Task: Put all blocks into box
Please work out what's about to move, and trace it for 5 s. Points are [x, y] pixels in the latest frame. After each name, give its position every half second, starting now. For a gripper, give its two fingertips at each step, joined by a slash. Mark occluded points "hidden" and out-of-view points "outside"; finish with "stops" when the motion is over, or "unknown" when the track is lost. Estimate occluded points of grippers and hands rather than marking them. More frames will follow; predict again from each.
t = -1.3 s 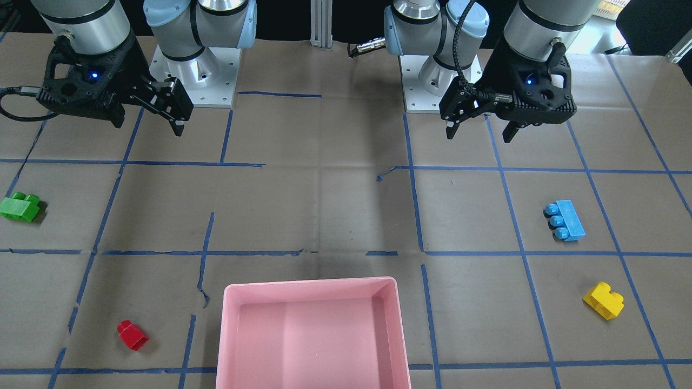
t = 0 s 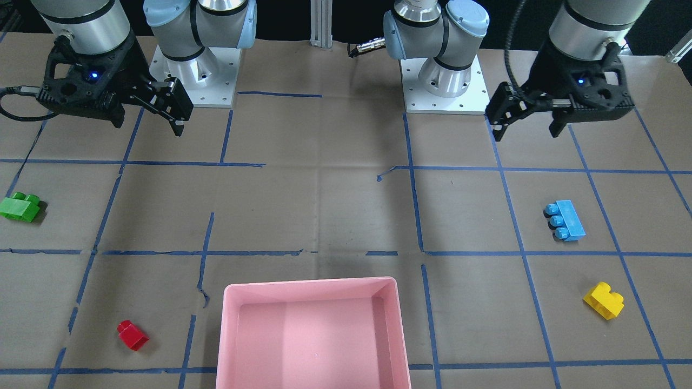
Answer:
blue block: [564, 220] [564, 220] [564, 220] [564, 220] [564, 220] [564, 220] [564, 220] [564, 220] [572, 222] [580, 224] [559, 268]
robot's left gripper: [545, 137]/[494, 140] [613, 142]/[568, 149] [638, 180]/[599, 186] [630, 214]/[594, 221] [611, 224]/[578, 231] [600, 228]/[568, 236] [584, 224]/[554, 231] [576, 221]/[548, 226] [572, 220]/[547, 225] [570, 227]/[563, 229] [578, 255]/[575, 255]
robot's right gripper: [180, 134]/[125, 126] [180, 134]/[125, 126] [180, 134]/[125, 126] [179, 135]/[124, 128] [164, 141]/[107, 135] [82, 158]/[21, 156] outside outside outside [23, 227]/outside [33, 218]/outside

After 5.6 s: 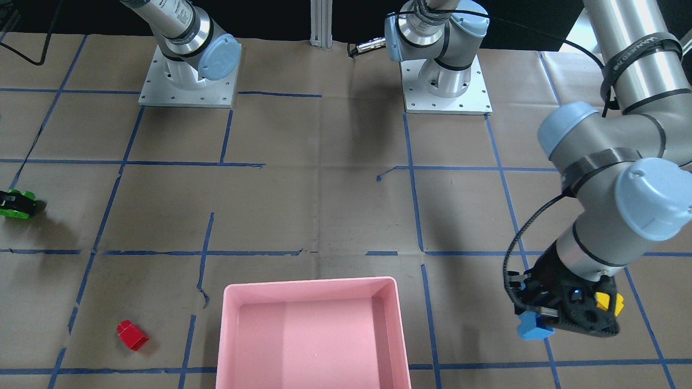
blue block: [533, 322] [416, 353] [366, 368] [353, 375] stops
green block: [15, 204] hidden hidden [101, 318] [203, 323] [284, 329] [300, 336] [306, 339] stops
yellow block: [603, 300] [603, 300] [603, 300] [603, 300] [603, 300] [603, 300] [603, 300] [605, 300] [609, 298] [612, 297] [565, 308]
robot's left gripper: [519, 312]/[514, 311] [409, 347]/[404, 344] [369, 345]/[359, 338] [437, 350]/[392, 329] [596, 326]/[543, 321] [638, 303]/[595, 310] [637, 298]/[602, 312] [621, 292]/[591, 310] [618, 288]/[590, 305] [617, 287]/[599, 299] [620, 293]/[600, 304]
robot's right gripper: [27, 211]/outside outside [7, 284]/outside [119, 320]/[81, 316] [241, 326]/[205, 320] [305, 330]/[270, 325] [312, 338]/[264, 330] [240, 354]/[184, 350] [146, 355]/[84, 374] [134, 333]/[85, 364] [150, 320]/[110, 348]

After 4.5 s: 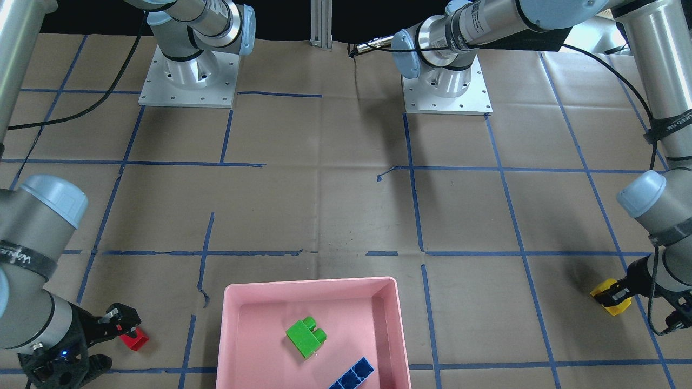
yellow block: [612, 297] [561, 309] [509, 321] [452, 329] [392, 334] [370, 336] stops
red block: [132, 335] [129, 341] [126, 348] [121, 358] [115, 369] [174, 363] [273, 346] [277, 348] [274, 352] stops
robot's left gripper: [617, 287]/[600, 299] [617, 295]/[597, 306] [534, 319]/[503, 320] [417, 315]/[386, 305] [386, 326]/[353, 311] [413, 281]/[366, 261] [448, 199]/[397, 185] [469, 143]/[418, 136] [476, 143]/[425, 139] [483, 146]/[432, 144] [484, 147]/[432, 145]
robot's right gripper: [136, 331]/[88, 362] [150, 320]/[113, 347] [136, 335]/[120, 346] [97, 371]/[74, 381] [98, 371]/[74, 375] [189, 356]/[168, 356] [295, 336]/[277, 335] [309, 335]/[268, 331] [270, 330]/[218, 324] [236, 318]/[181, 314] [177, 233]/[119, 229]

